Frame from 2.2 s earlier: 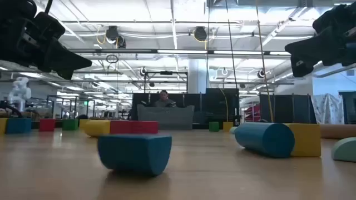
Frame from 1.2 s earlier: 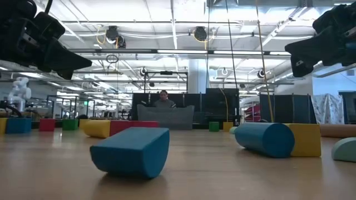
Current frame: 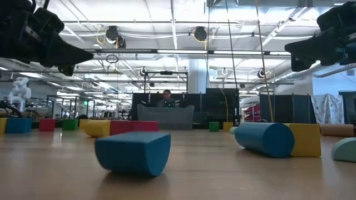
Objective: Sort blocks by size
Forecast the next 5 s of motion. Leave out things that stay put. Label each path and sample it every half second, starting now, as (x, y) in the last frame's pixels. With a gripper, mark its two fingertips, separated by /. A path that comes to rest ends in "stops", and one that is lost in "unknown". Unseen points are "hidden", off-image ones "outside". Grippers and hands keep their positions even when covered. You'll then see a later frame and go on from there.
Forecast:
robot's left gripper: (92, 57)/(92, 57) (97, 41)/(97, 41) (102, 47)/(103, 42) (107, 53)/(111, 50) (108, 73)/(112, 73) (106, 90)/(112, 93) (102, 100)/(109, 102) (102, 111)/(103, 115) (107, 113)/(108, 116) (104, 117)/(105, 120) (107, 115)/(104, 120)
robot's right gripper: (286, 48)/(286, 48) (282, 38)/(282, 38) (274, 50)/(271, 54) (267, 57)/(265, 63) (260, 63)/(260, 68) (257, 69)/(260, 72) (255, 57)/(256, 60) (248, 68)/(249, 71) (246, 78)/(247, 80) stops

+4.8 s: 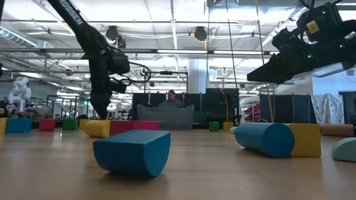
small red block: hidden hidden hidden hidden hidden hidden hidden hidden (126, 87) (136, 94) (153, 104)
robot's left gripper: (105, 115)/(104, 120) (104, 120)/(100, 125) (106, 120)/(103, 124) (103, 120)/(99, 124) (101, 123)/(98, 126) (100, 125)/(99, 128) (104, 124)/(105, 126) (101, 120)/(102, 121) (120, 94)/(122, 94) (145, 87)/(148, 87) (157, 103)/(160, 104)

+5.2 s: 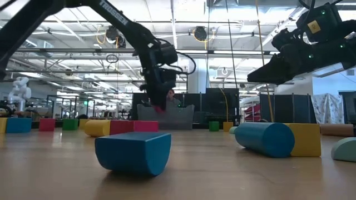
robot's left gripper: (160, 109)/(164, 110) (162, 118)/(165, 120) (160, 115)/(164, 117) (144, 85)/(148, 87) (118, 86)/(121, 88) (91, 104)/(93, 105) (83, 116)/(85, 119) (84, 117)/(87, 119) (85, 117)/(88, 119) (87, 117)/(91, 119) (80, 120)/(83, 123)

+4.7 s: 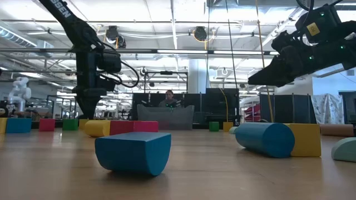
small yellow cube: (86, 124) (83, 123) (83, 123) (85, 123) (86, 124) (88, 124) (88, 124) (88, 124) (105, 114) (132, 106) (153, 104)
robot's left gripper: (87, 118)/(90, 119) (79, 120)/(83, 123) (81, 121)/(84, 122) (95, 114)/(97, 115) (84, 116)/(91, 119) (90, 120)/(97, 123) (85, 122)/(91, 124) (87, 122)/(91, 123) (109, 106)/(112, 106) (143, 81)/(147, 80) (150, 104)/(155, 105)
robot's right gripper: (248, 81)/(248, 83) (248, 80)/(248, 83) (248, 80)/(248, 83) (248, 80)/(248, 83) (248, 81)/(248, 84) (248, 81)/(248, 84) (248, 81)/(248, 84) (248, 80)/(248, 83) (246, 76)/(247, 79) (246, 75)/(246, 79) (245, 71)/(245, 74)

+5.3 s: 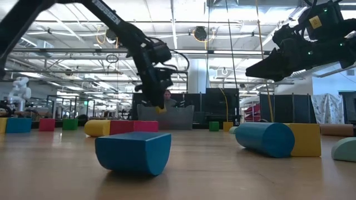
small green cube: (70, 124) (70, 124) (70, 124) (70, 124) (70, 124) (70, 124) (70, 124) (70, 124) (68, 124) (65, 125) (63, 125)
robot's left gripper: (158, 108)/(162, 108) (153, 114)/(156, 116) (155, 110)/(158, 112) (154, 108)/(159, 111) (145, 86)/(150, 87) (114, 82)/(118, 84) (75, 109)/(76, 112) (74, 114)/(75, 118) (66, 117)/(67, 121) (65, 119)/(65, 123) (65, 126)/(69, 130)
robot's right gripper: (245, 72)/(245, 75) (246, 74)/(246, 77) (246, 74)/(246, 77) (246, 74)/(246, 78) (247, 79)/(247, 82) (249, 82)/(249, 85) (248, 81)/(248, 85) (250, 82)/(249, 87) stops

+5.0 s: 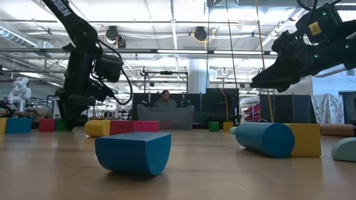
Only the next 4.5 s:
small green cube: (63, 125) (70, 121) (120, 99) (145, 99) (155, 102) hidden hidden hidden hidden hidden
robot's left gripper: (65, 126)/(69, 130) (69, 125)/(71, 127) (125, 102)/(129, 102) (151, 87)/(155, 86) (153, 108)/(158, 108) (155, 106)/(161, 107) (155, 94)/(160, 95) (123, 86)/(127, 87) (86, 92)/(88, 94) (52, 107)/(54, 111)

